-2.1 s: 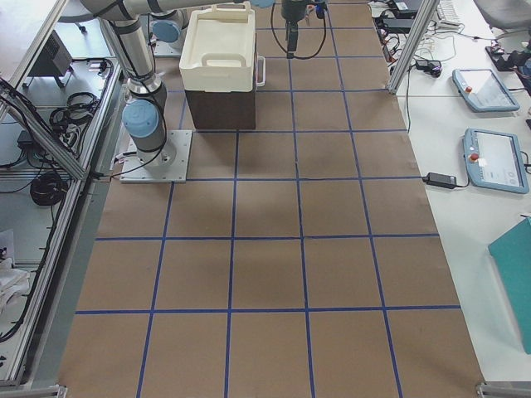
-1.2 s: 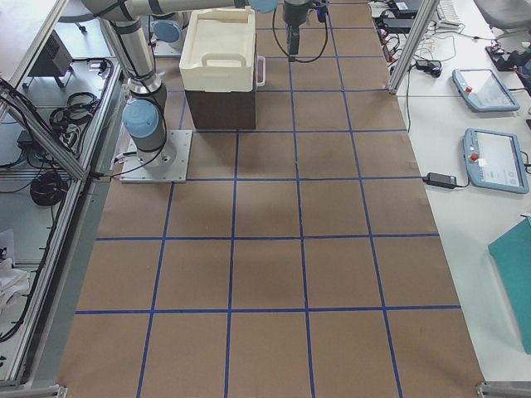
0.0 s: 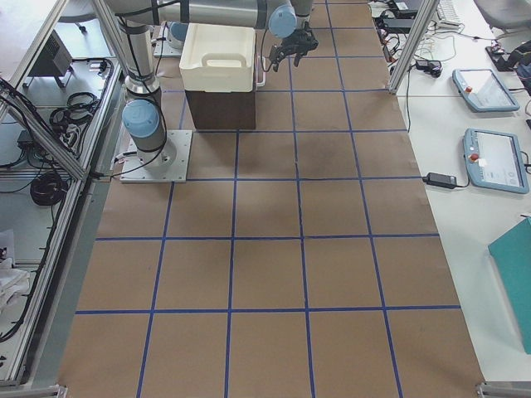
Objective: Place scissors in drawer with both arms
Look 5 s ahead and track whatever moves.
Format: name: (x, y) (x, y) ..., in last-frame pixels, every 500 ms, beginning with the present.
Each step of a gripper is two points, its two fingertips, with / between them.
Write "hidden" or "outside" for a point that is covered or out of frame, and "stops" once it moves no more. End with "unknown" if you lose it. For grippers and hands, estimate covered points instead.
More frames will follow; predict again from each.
robot's left gripper: outside (319, 4)/(304, 3) (315, 8)/(300, 8) (313, 10)/(298, 11) (315, 11)/(300, 12) (316, 13)/(301, 13) (314, 15)/(303, 15) (312, 15)/(306, 16) (312, 14)/(307, 14) (314, 12)/(308, 12) (314, 6)/(309, 6)
robot's right gripper: (295, 66)/(275, 71) (292, 70)/(272, 71) (289, 73)/(269, 71) (288, 73)/(269, 69) (286, 72)/(267, 67) (283, 75)/(264, 68) (281, 77)/(262, 70) (280, 79)/(262, 72) stops

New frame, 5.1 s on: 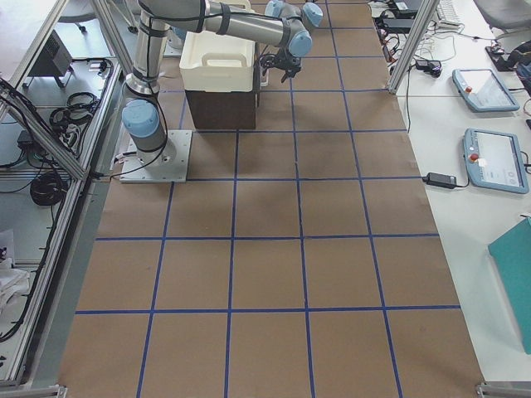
wooden drawer with white handle: (239, 74) (244, 74) (249, 74) (255, 75) (261, 75) (267, 76) (272, 77) (276, 77) stops
robot's left gripper: (314, 5)/(309, 5) (313, 1)/(307, 1) outside outside outside stops
robot's right gripper: (281, 82)/(263, 75) (287, 80)/(269, 76) (292, 79)/(274, 76) (299, 79)/(280, 77) (306, 80)/(288, 79) (311, 80)/(293, 80) (316, 80)/(298, 81) (321, 79)/(303, 81) (322, 79)/(304, 81) (322, 81)/(305, 83) (325, 73)/(307, 76)

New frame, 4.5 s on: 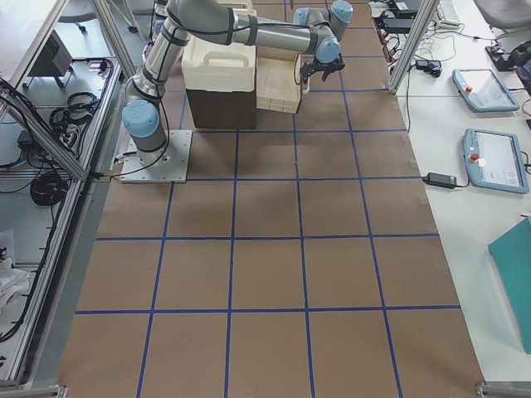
orange-handled scissors: hidden hidden hidden hidden (289, 33) (287, 44) (283, 59) (278, 64) (275, 69) stops
robot's left gripper: outside outside outside (294, 10)/(287, 10) (293, 26)/(286, 26) (292, 44)/(285, 44) (287, 57)/(280, 57) (282, 63)/(275, 62) (279, 67)/(272, 66) (277, 70)/(270, 69) (277, 71)/(269, 70)
robot's right gripper: (323, 81)/(305, 83) (325, 72)/(307, 75) (324, 63)/(305, 67) (320, 51)/(305, 59) (315, 42)/(308, 56) (309, 37)/(307, 53) (308, 30)/(308, 48) (309, 32)/(309, 51) (306, 34)/(305, 52) (304, 37)/(303, 55) (301, 38)/(300, 56)

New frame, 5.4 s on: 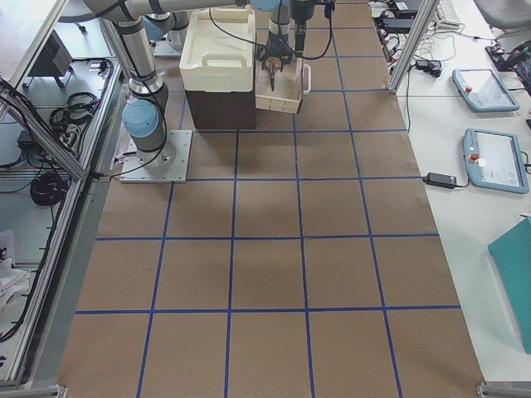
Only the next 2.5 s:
robot's left gripper: (281, 70)/(266, 68) (300, 38)/(279, 40) outside outside outside outside
robot's right gripper: (300, 38)/(299, 56) (295, 44)/(293, 61) (290, 46)/(288, 62) (288, 45)/(286, 61) stops

